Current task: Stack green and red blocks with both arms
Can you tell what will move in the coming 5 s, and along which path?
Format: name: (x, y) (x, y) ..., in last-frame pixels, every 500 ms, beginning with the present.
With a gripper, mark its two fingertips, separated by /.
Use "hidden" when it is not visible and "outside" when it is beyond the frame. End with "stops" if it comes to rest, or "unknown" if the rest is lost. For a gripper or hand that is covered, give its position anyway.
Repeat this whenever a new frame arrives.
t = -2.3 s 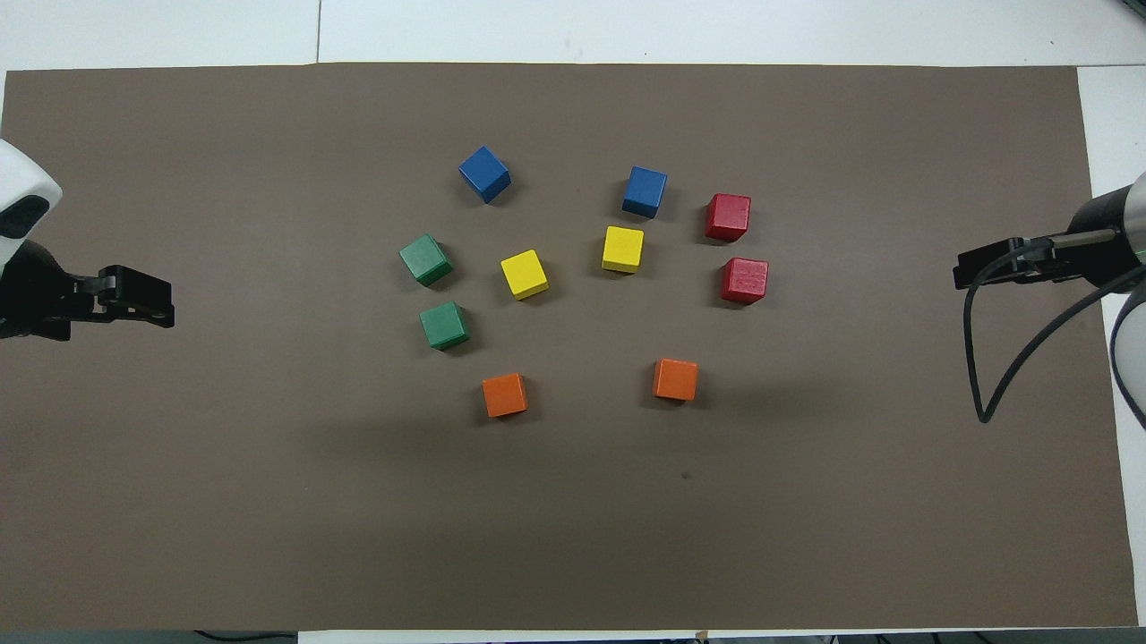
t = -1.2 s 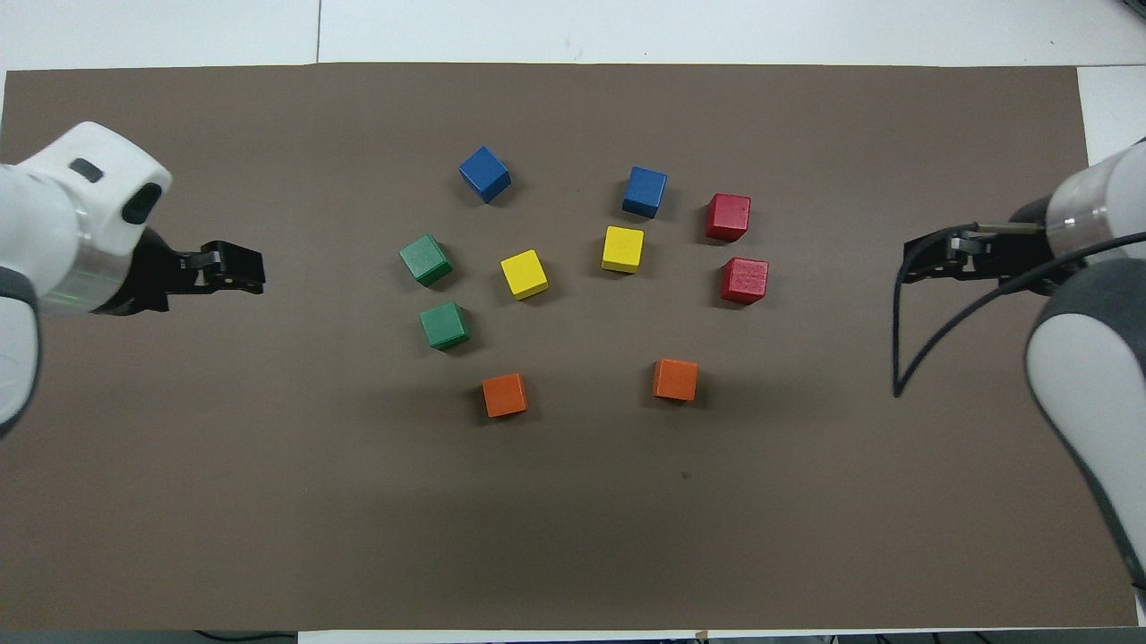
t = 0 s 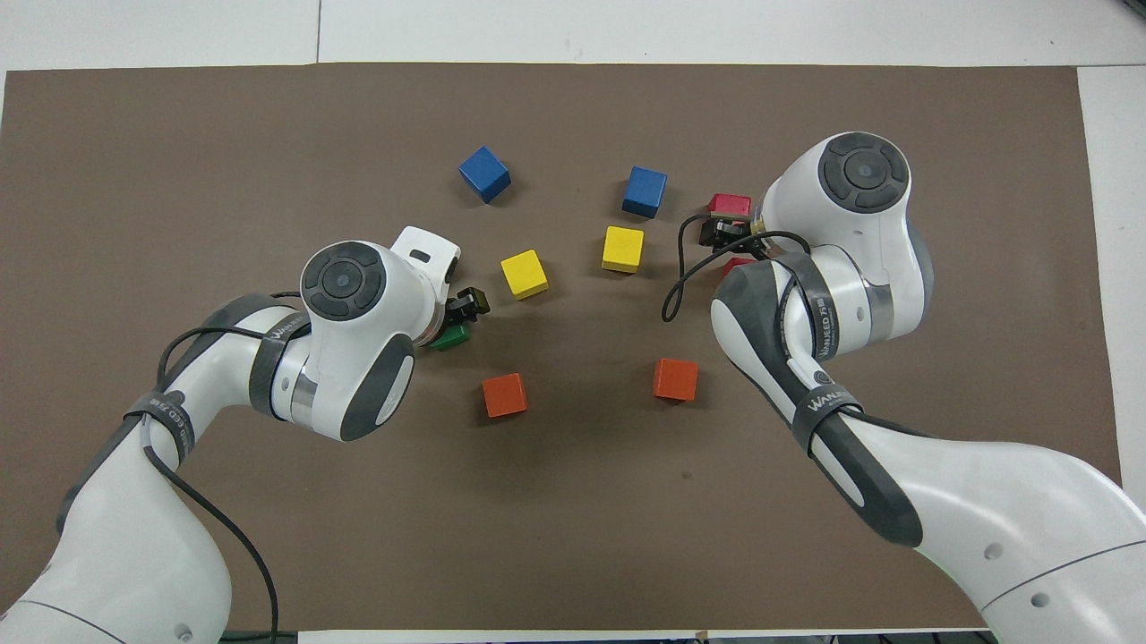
green block: (448, 329) (322, 306) (212, 286) (233, 286) (241, 286) (242, 286) (242, 286) hidden hidden hidden (242, 286)
green block: hidden hidden (424, 259) (424, 259) (424, 259) (424, 259) (424, 259) (424, 259) (422, 263) (332, 271) (187, 276)
red block: (743, 279) (743, 279) (743, 279) (747, 279) (906, 272) (915, 279) stops
robot's left gripper: (466, 310)/(409, 333) (416, 318)/(380, 332) (226, 284)/(187, 291) (257, 286)/(221, 290) (256, 279)/(196, 285) (343, 201)/(281, 231) (425, 205)/(373, 243) (450, 232)/(401, 267) (436, 255)/(407, 274) (304, 259)/(262, 272) (208, 273)/(167, 277)
robot's right gripper: (781, 259)/(718, 246) (780, 273)/(718, 266) (771, 281)/(726, 277) (775, 277)/(739, 275) (924, 265)/(886, 266) (932, 279)/(896, 281) (942, 266)/(882, 268) (863, 216)/(792, 213) (778, 194)/(713, 187) (763, 189)/(701, 182) (748, 210)/(697, 203)

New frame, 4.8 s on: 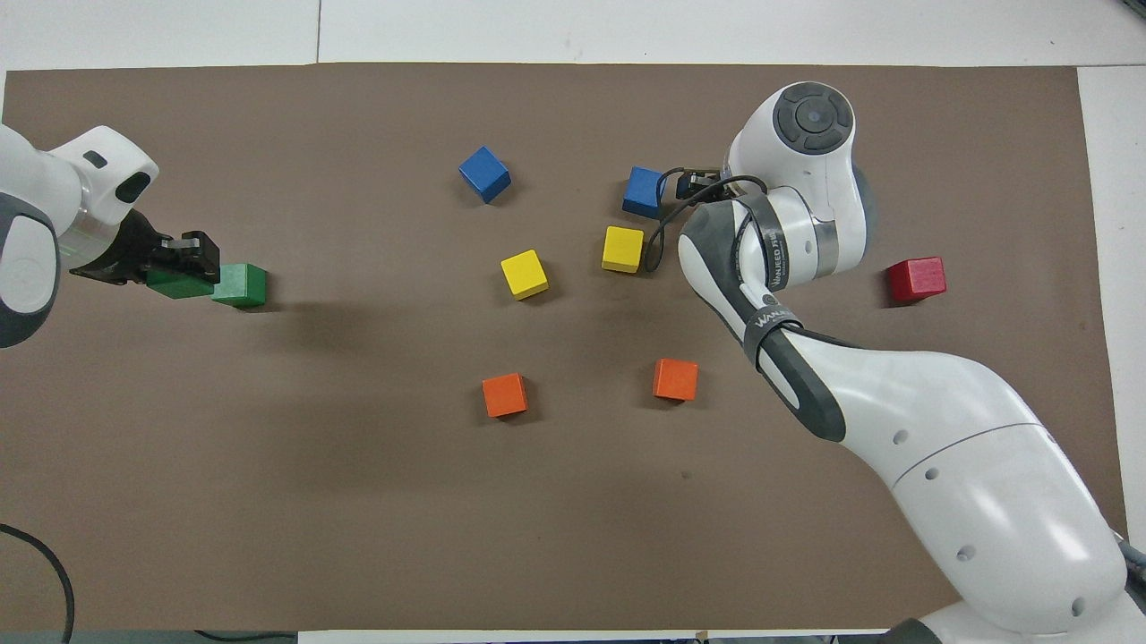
green block: (179, 276) (199, 277) (213, 277) (209, 277) (214, 277) stops
red block: hidden hidden hidden (928, 250) (943, 272) (933, 271) stops
robot's left gripper: (211, 271)/(168, 278) (232, 276)/(193, 277) (232, 278)/(194, 278) (231, 277)/(193, 279) (233, 277)/(196, 280) (241, 274)/(203, 276) (252, 285)/(196, 288) (229, 280)/(162, 284) (163, 303)/(83, 310) (146, 337)/(62, 347) (164, 325)/(79, 334)
robot's right gripper: (754, 205)/(694, 198) (735, 211)/(700, 207) (799, 202)/(761, 200) (967, 248)/(926, 251) (948, 258)/(910, 263) (943, 258)/(905, 261) (941, 258)/(903, 260) (965, 250)/(899, 254) (1010, 220)/(929, 232) (1049, 271)/(960, 288) (1064, 272)/(971, 284)

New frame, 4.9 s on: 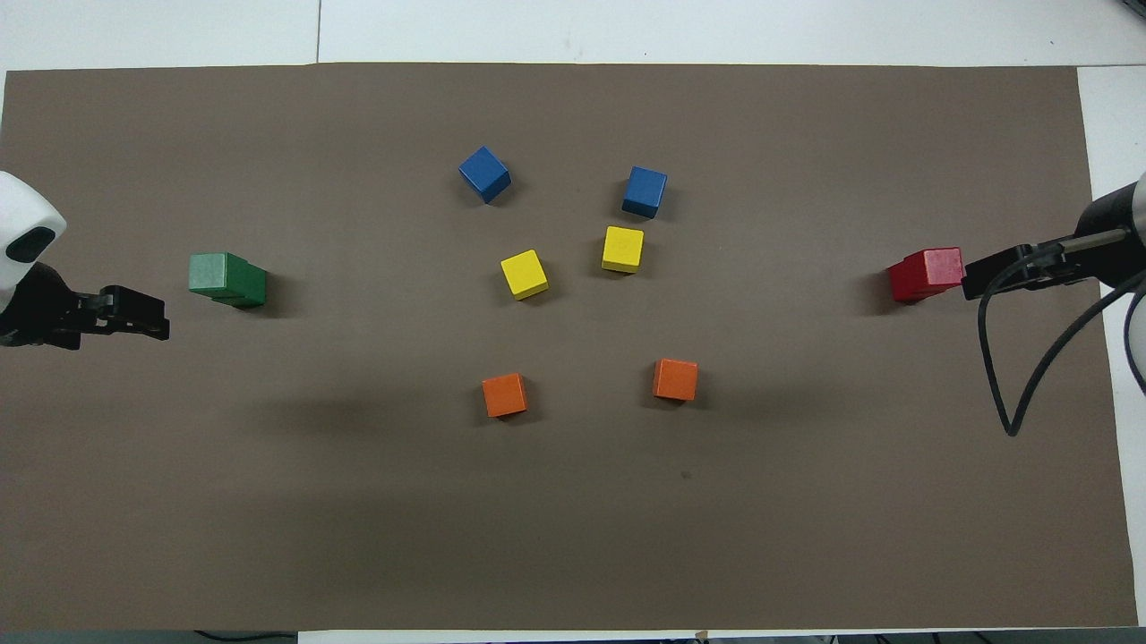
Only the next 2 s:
robot's left gripper: (160, 327)/(74, 336) (158, 329)/(69, 340) (158, 328)/(69, 339) (167, 330)/(78, 339) (134, 329)/(38, 339)

